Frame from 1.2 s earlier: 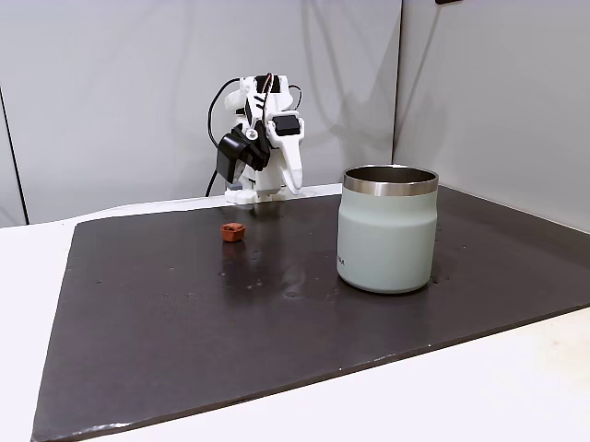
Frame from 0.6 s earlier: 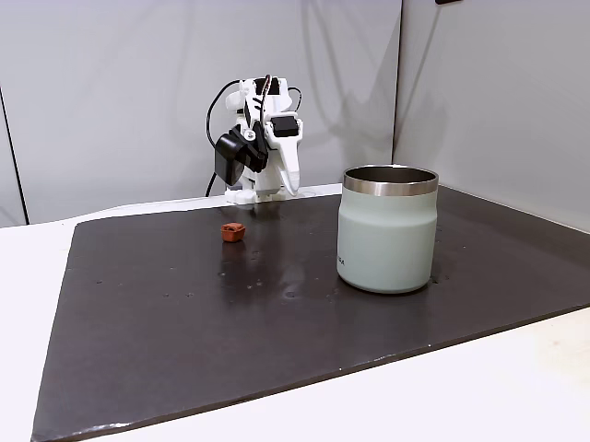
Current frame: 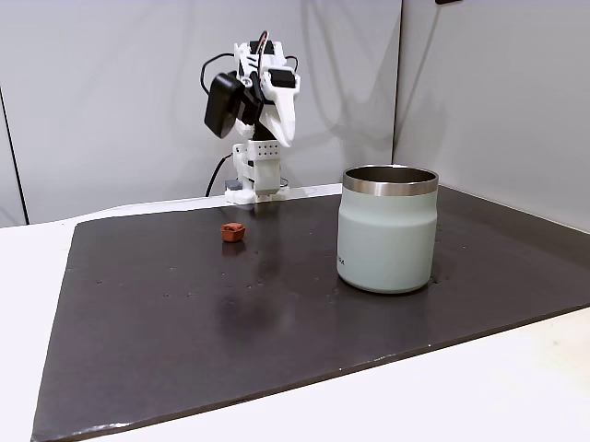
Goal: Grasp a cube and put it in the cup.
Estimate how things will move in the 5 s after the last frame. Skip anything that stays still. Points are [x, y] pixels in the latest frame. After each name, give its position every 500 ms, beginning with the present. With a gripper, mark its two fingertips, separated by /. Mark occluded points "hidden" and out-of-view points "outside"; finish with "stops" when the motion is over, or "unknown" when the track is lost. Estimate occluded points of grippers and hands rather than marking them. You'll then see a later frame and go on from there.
gripper: [289, 148]/[289, 148] [261, 125]/[261, 125] [238, 158]/[238, 158] [242, 177]/[242, 177] [246, 181]/[253, 182] [237, 186]/[274, 194] [227, 206]/[261, 216] [223, 223]/[256, 235] [221, 237]/[252, 249] [222, 238]/[238, 245] [221, 238]/[230, 241]

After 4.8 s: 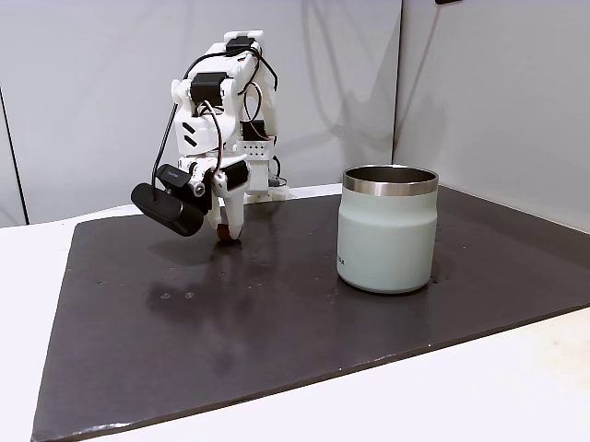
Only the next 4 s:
small red-orange cube: [229, 232] [233, 212] [242, 149] [243, 116] [284, 122] [331, 125] [384, 126] hidden hidden
gripper: [221, 238]/[230, 241] [225, 221]/[233, 223] [234, 157]/[243, 157] [234, 124]/[243, 121] [271, 128]/[280, 125] [327, 138]/[336, 133] [382, 136]/[391, 130] [382, 146]/[408, 130] [352, 143]/[386, 119]

